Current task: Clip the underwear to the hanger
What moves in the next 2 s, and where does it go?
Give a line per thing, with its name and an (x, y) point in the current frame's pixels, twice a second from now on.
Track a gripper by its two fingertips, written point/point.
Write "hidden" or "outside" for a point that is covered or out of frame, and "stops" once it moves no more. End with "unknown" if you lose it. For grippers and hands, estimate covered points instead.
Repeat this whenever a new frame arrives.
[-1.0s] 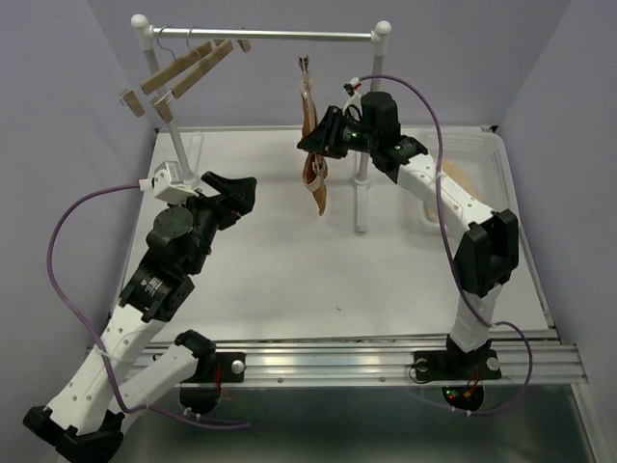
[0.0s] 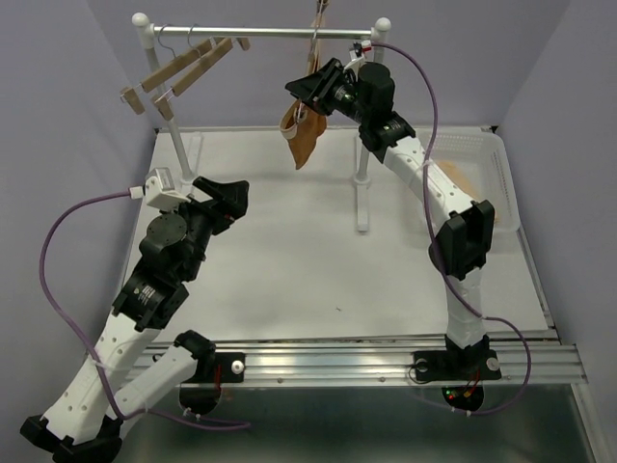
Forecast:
wooden clip hanger: (310, 56) (315, 58) (318, 65) stops
brown underwear: (306, 108) (307, 108) (310, 120) (308, 126) (311, 118)
robot's right gripper: (288, 83)/(293, 89) (292, 78)/(295, 84) (296, 91)/(313, 107) (332, 140)/(358, 142) (392, 196)/(423, 206)

